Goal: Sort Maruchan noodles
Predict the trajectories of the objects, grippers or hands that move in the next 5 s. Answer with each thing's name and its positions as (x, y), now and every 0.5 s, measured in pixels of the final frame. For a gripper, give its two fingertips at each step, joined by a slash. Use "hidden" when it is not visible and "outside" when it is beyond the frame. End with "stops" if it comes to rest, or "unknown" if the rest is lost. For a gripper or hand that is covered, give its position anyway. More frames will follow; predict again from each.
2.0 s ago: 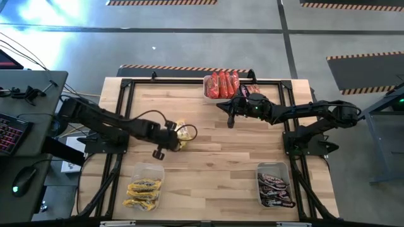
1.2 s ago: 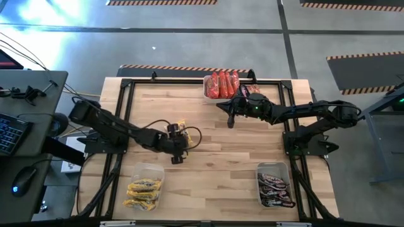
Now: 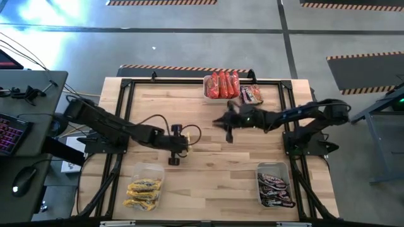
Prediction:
yellow noodle packet: (182, 139) (187, 144) (188, 145) (188, 146) (187, 147) (187, 145) (188, 141) (195, 136) stops
robot's left gripper: (187, 146)/(187, 146) (190, 144)/(190, 144) (191, 143)/(191, 143) (189, 143)/(189, 143) (187, 141)/(187, 141) (186, 139)/(186, 140) (176, 134)/(176, 139) (174, 131)/(176, 137) (186, 130)/(188, 139) (196, 131)/(197, 143) (196, 132)/(197, 143)
robot's right gripper: (212, 122)/(212, 121) (205, 145)/(203, 135) (195, 148)/(193, 139) (192, 151)/(187, 142) (193, 149)/(190, 143) (194, 149)/(191, 146) (195, 144)/(193, 141) (200, 139)/(199, 136) stops

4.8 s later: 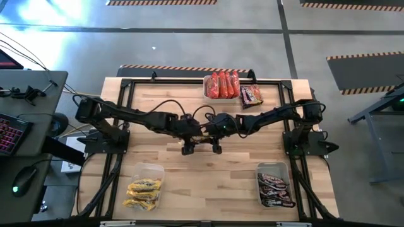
yellow noodle packet: (196, 137) (196, 138) (189, 144) (177, 153) (165, 162) (151, 171) (148, 175) stops
robot's left gripper: (196, 132)/(197, 143) (196, 134)/(196, 142) (195, 137)/(195, 140) (190, 138)/(190, 142) (173, 153)/(172, 157) (152, 164)/(151, 168) (147, 171)/(146, 176) (151, 170)/(150, 175) (152, 168)/(151, 175) (153, 166)/(153, 172) (159, 165)/(159, 165)

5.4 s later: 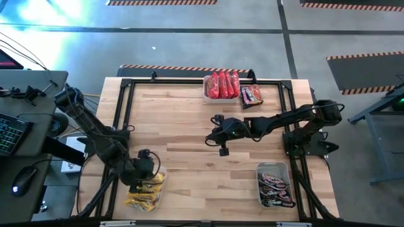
robot's left gripper: (154, 176)/(154, 176) (156, 174)/(156, 174) (161, 177)/(161, 177) (161, 167)/(161, 167) (162, 163)/(162, 163) (173, 159)/(173, 159) (184, 134)/(184, 134) (187, 126)/(187, 126) stops
robot's right gripper: (206, 138)/(206, 138) (201, 142)/(201, 142) (195, 145)/(195, 145) (195, 144)/(195, 144) (196, 144)/(196, 144) (200, 138)/(200, 138) (226, 117)/(226, 117) (245, 108)/(247, 105) (241, 107)/(248, 101) (240, 106)/(247, 100) (244, 105)/(247, 102)

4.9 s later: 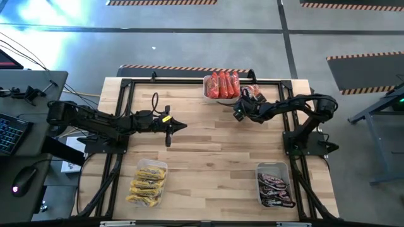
black and pink noodle packet: (251, 95) (253, 103) (239, 120) (223, 135) (222, 136) (221, 137) (221, 139) (223, 139) (223, 139) (223, 139) (227, 141)
robot's left gripper: (187, 126)/(187, 126) (187, 126)/(187, 126) (187, 128)/(187, 128) (194, 133)/(194, 137) (208, 132)/(209, 140) (209, 141)/(209, 142) (210, 142)/(210, 142) (210, 140)/(210, 140) (210, 140)/(210, 140) (210, 140)/(210, 140) (205, 136)/(205, 140)
robot's right gripper: (243, 105)/(247, 102) (249, 108)/(249, 108) (238, 126)/(238, 126) (226, 142)/(226, 142) (226, 145)/(226, 145) (226, 145)/(226, 145) (226, 136)/(228, 128) (222, 143)/(225, 132) (217, 149)/(220, 139) (218, 146)/(219, 143) (222, 147)/(222, 144)

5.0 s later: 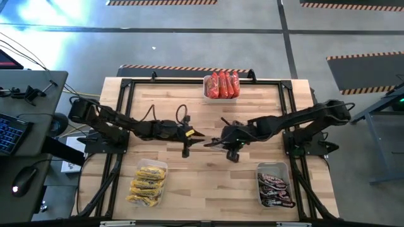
black and pink noodle packet: (227, 141) (248, 150) (261, 163) (271, 173) stops
robot's left gripper: (205, 136)/(205, 140) (202, 137)/(202, 137) (202, 137)/(202, 137) (202, 137)/(202, 137) (202, 137)/(202, 137) (197, 135)/(197, 135) (194, 134)/(194, 134) (190, 135)/(190, 135) (179, 126)/(179, 126) (170, 122)/(169, 122) (166, 120)/(166, 120)
robot's right gripper: (222, 147)/(222, 144) (254, 162)/(255, 158) (272, 173)/(273, 169) (269, 174)/(270, 170) (268, 179)/(268, 169) (266, 176)/(266, 170) (266, 173)/(266, 171) (259, 167)/(259, 160) (230, 148)/(230, 148) (230, 125)/(230, 125) (243, 118)/(243, 118)

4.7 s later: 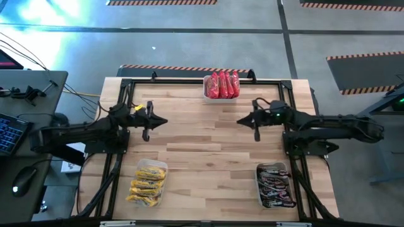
robot's left gripper: (168, 121)/(168, 121) (164, 117)/(164, 117) (162, 116)/(162, 116) (159, 110)/(159, 110) (157, 108)/(157, 108) (158, 111)/(158, 111) (158, 111)/(158, 111) (158, 111)/(158, 111) (158, 111)/(158, 111) (158, 112)/(158, 112) (162, 120)/(162, 120)
robot's right gripper: (235, 122)/(235, 122) (247, 116)/(247, 116) (256, 107)/(256, 107) (257, 108)/(257, 108) (257, 111)/(257, 111) stops

